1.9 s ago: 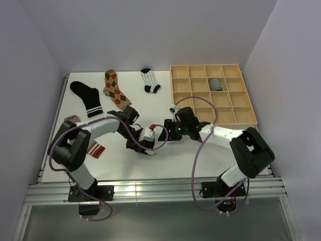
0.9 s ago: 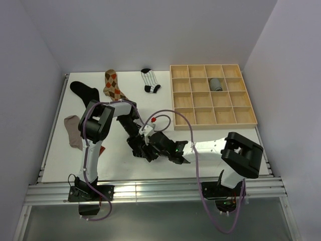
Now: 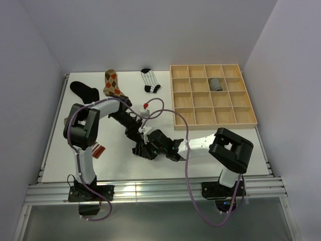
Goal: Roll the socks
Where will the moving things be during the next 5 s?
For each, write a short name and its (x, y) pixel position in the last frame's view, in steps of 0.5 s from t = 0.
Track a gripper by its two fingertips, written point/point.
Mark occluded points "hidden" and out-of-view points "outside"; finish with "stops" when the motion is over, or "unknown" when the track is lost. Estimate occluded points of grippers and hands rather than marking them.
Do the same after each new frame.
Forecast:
black sock with thin white stripes: (143, 149) (145, 145) (147, 141) (149, 141) (150, 141) (151, 145) (150, 150) (146, 152) stops
robot's left gripper: (141, 141)/(141, 143) (132, 126)/(134, 131) (136, 137)/(138, 145) (144, 141)/(144, 149) (147, 141)/(147, 147) (149, 144)/(148, 147) (147, 153)/(146, 155) (145, 152)/(145, 153) (146, 153)/(146, 154) (146, 153)/(146, 153) (146, 151)/(146, 151)
robot's right gripper: (143, 154)/(143, 153) (143, 148)/(144, 148) (148, 145)/(148, 145) (148, 145)/(149, 145) (149, 145)/(150, 145) (150, 145)/(151, 145) (156, 143)/(162, 142) (165, 142)/(171, 141) (149, 157)/(156, 151) (145, 155)/(149, 151) (146, 153)/(147, 152)

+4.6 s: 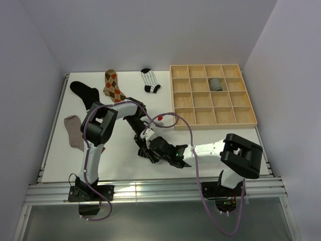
black sock with thin white stripes: (146, 152) (147, 150) (149, 145) (150, 144) (151, 146) hidden hidden hidden (151, 147) (148, 150) (148, 151)
robot's left gripper: (146, 152)/(146, 153) (146, 147)/(147, 148) (141, 134)/(142, 136) (141, 137)/(141, 143) (146, 143)/(146, 150) (147, 143)/(147, 149) (148, 140)/(148, 148) (150, 143)/(150, 149) (151, 145)/(150, 148) (147, 148)/(146, 150) (147, 149)/(147, 150)
robot's right gripper: (146, 155)/(149, 152) (147, 151)/(148, 150) (150, 147)/(150, 146) (150, 144)/(151, 144) (151, 144)/(152, 144) (152, 144)/(152, 144) (152, 144)/(152, 144) (152, 144)/(153, 144) (153, 144)/(155, 145) (163, 143)/(169, 142) (161, 149)/(168, 145)

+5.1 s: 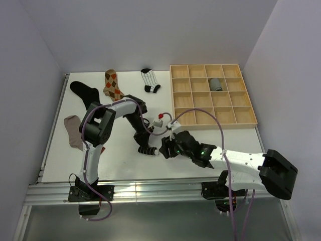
black sock with thin white stripes: (148, 151) (148, 152) hidden hidden hidden (144, 144) (149, 139) (160, 107) (199, 78) hidden (194, 86)
robot's left gripper: (147, 149)/(147, 150) (147, 149)/(147, 150) (147, 149)/(147, 150) (146, 149)/(146, 149) (144, 144)/(145, 145) (142, 120)/(143, 121) (129, 96)/(130, 97) (127, 95)/(127, 95) stops
robot's right gripper: (159, 150)/(166, 145) (145, 155)/(151, 148) (145, 155)/(150, 148) (145, 153)/(149, 146) (145, 149)/(147, 145) (143, 146)/(146, 142) (146, 140)/(149, 138) (159, 110)/(162, 109) (202, 73)/(205, 73) (207, 87)/(210, 86) (198, 87)/(201, 86)

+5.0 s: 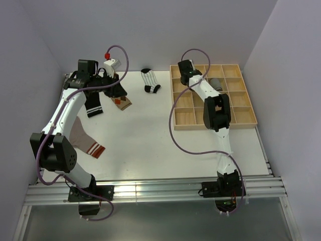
taupe sock with red cuff: (82, 138) (82, 138) (82, 138) (82, 138) (82, 138) (82, 138) (94, 139) (120, 136) (139, 136) (144, 133) (146, 128)
robot's left gripper: (126, 93)/(127, 93) (125, 93)/(127, 94) (115, 95)/(119, 96) (101, 104)/(105, 106) (84, 126)/(88, 128) (81, 142)/(85, 143) (91, 141)/(93, 143) (119, 136)/(120, 138) (139, 138)/(140, 140) (143, 130)/(143, 132) (136, 108)/(139, 112)
robot's right gripper: (198, 87)/(201, 86) (193, 89)/(197, 88) (193, 91)/(199, 90) (192, 91)/(201, 90) (194, 76)/(205, 76) (195, 75)/(206, 76) (193, 77)/(204, 78) (193, 86)/(204, 87) (199, 90)/(211, 91) (198, 92)/(209, 95) (182, 108)/(193, 107)

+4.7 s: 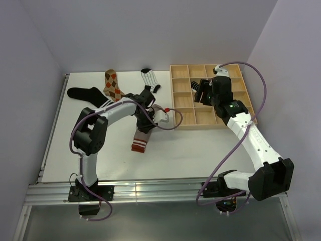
robot's left gripper: (147, 129)/(147, 132) (109, 87)/(116, 91) (118, 118)/(123, 127) (134, 141)/(135, 151) (136, 145)/(136, 153) (139, 146)/(139, 147) (142, 148)/(142, 148) (140, 150)/(140, 150) stops
robot's right gripper: (195, 95)/(207, 97) (163, 121)/(173, 116) (156, 129)/(165, 123) (167, 113)/(177, 110) (168, 113)/(179, 110) (169, 115)/(179, 113) (170, 121)/(179, 118) (156, 141)/(163, 135) (147, 155)/(153, 148) (140, 154)/(146, 147) (143, 150)/(143, 150)

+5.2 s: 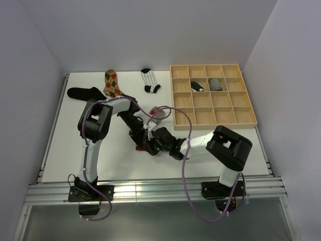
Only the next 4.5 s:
robot's left gripper: (142, 147)/(142, 147) (135, 127)/(136, 129) (129, 130)/(131, 135) (139, 141)/(139, 149) (143, 140)/(143, 145) (145, 143)/(145, 144) (140, 148)/(140, 149) stops
robot's right gripper: (144, 148)/(144, 148) (144, 148)/(145, 148) (145, 144)/(146, 144) (146, 144)/(146, 144) (146, 144)/(146, 144) (147, 141)/(151, 142) (161, 124)/(167, 125) (159, 132)/(166, 131) (145, 149)/(150, 144) (142, 147)/(144, 145)

